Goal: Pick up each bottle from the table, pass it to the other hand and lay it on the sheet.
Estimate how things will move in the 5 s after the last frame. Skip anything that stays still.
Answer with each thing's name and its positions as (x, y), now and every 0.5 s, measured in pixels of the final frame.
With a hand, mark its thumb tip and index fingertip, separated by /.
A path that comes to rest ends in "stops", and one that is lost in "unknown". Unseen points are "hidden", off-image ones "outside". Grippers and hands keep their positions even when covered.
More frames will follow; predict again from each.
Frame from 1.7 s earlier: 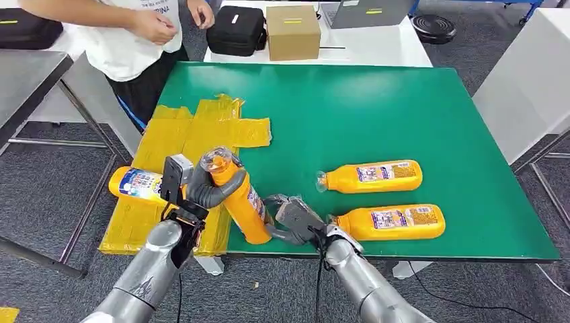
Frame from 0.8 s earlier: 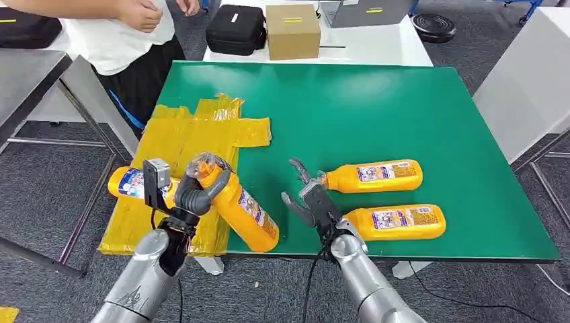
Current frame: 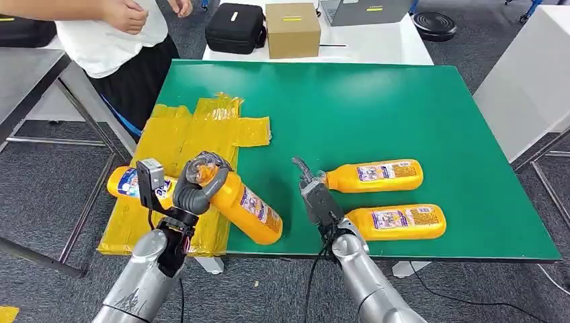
orange detergent bottle: (159, 190) (159, 190) (159, 190) (159, 190) (159, 190) (159, 190) (159, 190) (164, 180) (175, 153) (197, 103) (197, 101)
orange detergent bottle: (240, 202) (240, 202) (240, 202) (240, 202) (203, 188) (137, 171) (118, 176) (103, 176) (71, 175) (64, 175) (66, 186)
left robot hand: (225, 170)/(222, 160) (225, 170)/(222, 160) (225, 170)/(222, 160) (225, 170)/(222, 160) (178, 164)/(172, 155) (94, 158)/(90, 151) (70, 164)/(78, 154) (61, 164)/(64, 155) (45, 165)/(36, 155) (45, 166)/(34, 156) (94, 171)/(78, 160)
right robot hand: (303, 195)/(294, 160) (303, 195)/(294, 160) (303, 195)/(294, 160) (303, 195)/(294, 160) (310, 194)/(304, 160) (322, 193)/(319, 160) (325, 195)/(320, 160) (328, 194)/(322, 159) (334, 194)/(327, 158) (337, 188)/(328, 152) (344, 181)/(336, 145)
human hand on the left: (142, 8)/(147, 15) (144, 7)/(149, 14) (142, 9)/(146, 16) (143, 11)/(148, 18) (152, 11)/(156, 18) (165, 9)/(169, 16) (167, 14)/(170, 22) (158, 56)/(156, 69) (155, 130)/(145, 152) (172, 90)/(175, 102) (165, 76)/(163, 89)
human hand on the right: (175, 11)/(182, 16) (176, 11)/(182, 16) (173, 11)/(179, 17) (171, 12)/(177, 18) (175, 13)/(181, 18) (186, 13)/(191, 18) (194, 14)/(199, 19) (193, 15)/(198, 21) (186, 18)/(191, 23) (180, 16)/(185, 21) (187, 20)/(192, 25)

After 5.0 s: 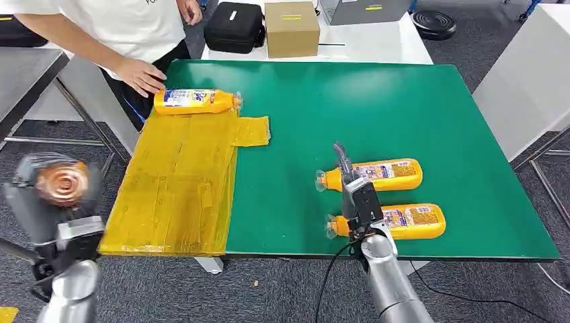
orange detergent bottle: (66, 186) (123, 191) (158, 188) (163, 187) (149, 191) (146, 188) (153, 184) (161, 180) (164, 177) (166, 176) (170, 186)
left robot hand: (94, 171)/(78, 160) (154, 203)/(155, 175) (197, 214)/(207, 185) (211, 212)/(222, 189) (203, 211)/(211, 188) (200, 209)/(208, 186) (197, 199)/(209, 177) (199, 193)/(212, 170) (204, 193)/(216, 168) (208, 194)/(219, 168) (213, 205)/(224, 180)
right robot hand: (344, 181)/(336, 145) (351, 179)/(343, 141) (353, 173)/(345, 133) (352, 168)/(343, 127) (351, 170)/(342, 130) (351, 170)/(341, 132) (352, 172)/(343, 134) (353, 174)/(344, 136) (353, 176)/(344, 139) (353, 178)/(344, 142) (350, 180)/(340, 144)
human hand on the left: (165, 76)/(163, 89) (150, 73)/(148, 83) (143, 74)/(142, 81) (142, 75)/(142, 82) (140, 78)/(139, 85) (125, 93)/(125, 101) (116, 105)/(115, 114) (118, 110)/(116, 118) (122, 114)/(119, 122) stops
human hand on the right: (187, 20)/(192, 25) (186, 32)/(192, 38) (184, 38)/(191, 43) (181, 38)/(188, 44) (179, 39)/(185, 44) (178, 40)/(184, 46) (175, 44)/(182, 50) (171, 47)/(177, 54) (167, 49)/(173, 55) stops

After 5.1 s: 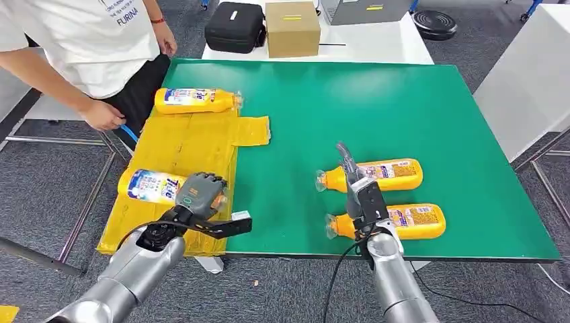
orange detergent bottle: (171, 188) (168, 195) (167, 195) (167, 195) (167, 196) (167, 195) (169, 188) (174, 173) (184, 138) (188, 120) (189, 119)
left robot hand: (215, 207)/(224, 183) (213, 212)/(223, 187) (213, 212)/(224, 186) (216, 213)/(228, 182) (220, 214)/(232, 177) (220, 218)/(232, 178) (219, 222)/(232, 180) (218, 223)/(233, 179) (229, 202)/(235, 157) (230, 201)/(222, 161) (217, 205)/(194, 175)
right robot hand: (349, 180)/(339, 145) (348, 179)/(338, 143) (348, 179)/(338, 142) (349, 179)/(339, 142) (350, 179)/(341, 143) (350, 180)/(341, 144) (350, 181)/(340, 145) (349, 182)/(339, 147) (347, 183)/(337, 147) (359, 188)/(352, 149) (379, 199)/(377, 155)
human hand on the left: (124, 116)/(121, 124) (114, 124)/(113, 134) (119, 122)/(118, 131) (126, 144)/(122, 156) (133, 165)/(126, 182) (136, 173)/(128, 190) (136, 167)/(130, 184) (136, 155)/(133, 172) (146, 125)/(146, 139) (143, 107)/(143, 118) (127, 100)/(127, 112)

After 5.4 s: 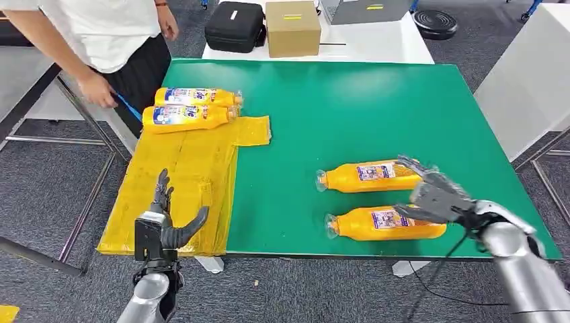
orange detergent bottle: (387, 222) (387, 222) (387, 222) (385, 221) (384, 221) (385, 222) (372, 214) (338, 193) (307, 180) (273, 171) (257, 188)
orange detergent bottle: (371, 177) (371, 177) (371, 177) (371, 174) (370, 172) (368, 170) (368, 170) (368, 170) (368, 170) (371, 175) (379, 209)
left robot hand: (207, 208)/(171, 187) (207, 207)/(171, 187) (208, 205)/(171, 184) (213, 200)/(176, 180) (214, 199)/(178, 180) (215, 199)/(179, 180) (216, 200)/(179, 181) (215, 203)/(177, 183) (216, 204)/(183, 186) (221, 208)/(220, 189) (217, 197)/(222, 164)
right robot hand: (395, 208)/(397, 160) (437, 227)/(427, 172) (427, 235)/(414, 181) (390, 236)/(376, 186) (381, 235)/(368, 192) (381, 234)/(369, 198) (369, 226)/(358, 193) (338, 208)/(330, 172) (309, 198)/(305, 160) (277, 191)/(277, 150) (258, 206)/(256, 167)
human hand on the left: (115, 95)/(114, 106) (120, 68)/(116, 75) (130, 59)/(124, 64) (128, 57)/(123, 63) (130, 65)/(126, 71) (134, 74)/(129, 80) (136, 79)/(130, 85) (141, 76)/(135, 83) (209, 73)/(203, 85) (295, 152)/(297, 164) (323, 196)/(329, 205)
human hand on the right: (166, 34)/(172, 40) (169, 18)/(175, 24) (166, 13)/(171, 18) (173, 13)/(178, 19) (180, 18)/(185, 24) (186, 23)/(191, 29) (189, 26)/(194, 32) (187, 25)/(192, 32) (183, 26)/(189, 32) outside outside

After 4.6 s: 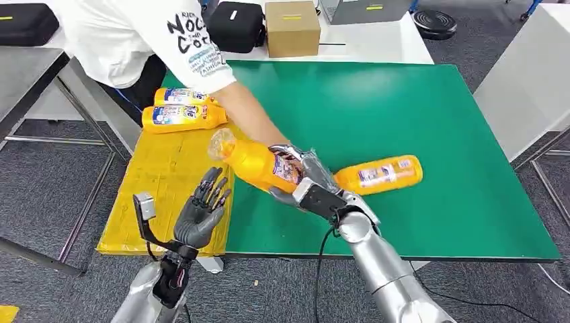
orange detergent bottle: (265, 170) (255, 193) (250, 192) (245, 192) (239, 195) (236, 196) (236, 196) (235, 197) (234, 196) (224, 190) (209, 183)
orange detergent bottle: (372, 176) (380, 217) (383, 218) stops
left robot hand: (223, 209)/(229, 190) (216, 194)/(220, 158) (218, 193)/(221, 158) (220, 191)/(222, 159) (220, 188)/(223, 163) (218, 185)/(224, 165) (218, 181)/(225, 164) (219, 178)/(225, 166) (219, 177)/(224, 167) (213, 173)/(215, 162) (204, 166)/(201, 155)
right robot hand: (270, 190)/(271, 148) (256, 210)/(253, 171) (251, 210)/(249, 171) (247, 210)/(245, 170) (243, 212)/(240, 172) (240, 213)/(238, 174) (239, 213)/(237, 174) (238, 214)/(237, 175) (239, 215)/(241, 164) (249, 206)/(249, 150) (264, 188)/(258, 141)
human hand on the left: (312, 172)/(315, 183) (326, 202)/(332, 211) outside outside outside outside outside outside outside outside outside

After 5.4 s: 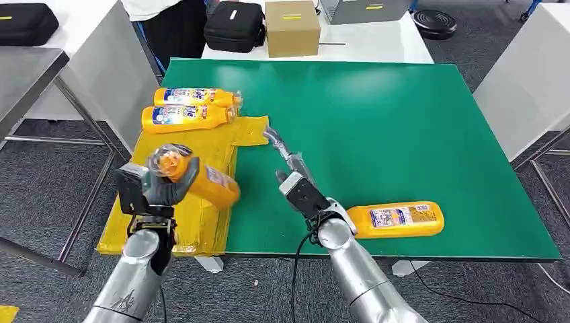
orange detergent bottle: (197, 177) (161, 157) (162, 147) (162, 171) (164, 192) (167, 199) (170, 202) (171, 202) (175, 194) (183, 166) (185, 140)
left robot hand: (196, 160)/(189, 149) (187, 156)/(175, 133) (189, 173)/(185, 128) (200, 193)/(203, 157) (207, 210)/(215, 181) (211, 218)/(219, 188) (215, 220)/(222, 192) (215, 218)/(222, 191) (215, 209)/(220, 177) (216, 203)/(220, 162) (214, 203)/(219, 158)
right robot hand: (278, 173)/(265, 132) (309, 164)/(297, 120) (336, 161)/(326, 115) (360, 163)/(354, 111) (378, 168)/(373, 111) (382, 171)/(377, 113) (381, 174)/(376, 116) (381, 175)/(376, 118) (379, 175)/(373, 120) (375, 176)/(368, 123) (375, 177)/(368, 124)
human hand on the left: outside outside outside outside outside outside outside outside (147, 150)/(139, 174) (156, 145)/(155, 170) (158, 122)/(162, 146)
human hand on the right: outside outside outside outside outside outside outside (209, 4)/(214, 9) outside (166, 3)/(171, 7) (166, 4)/(170, 9)

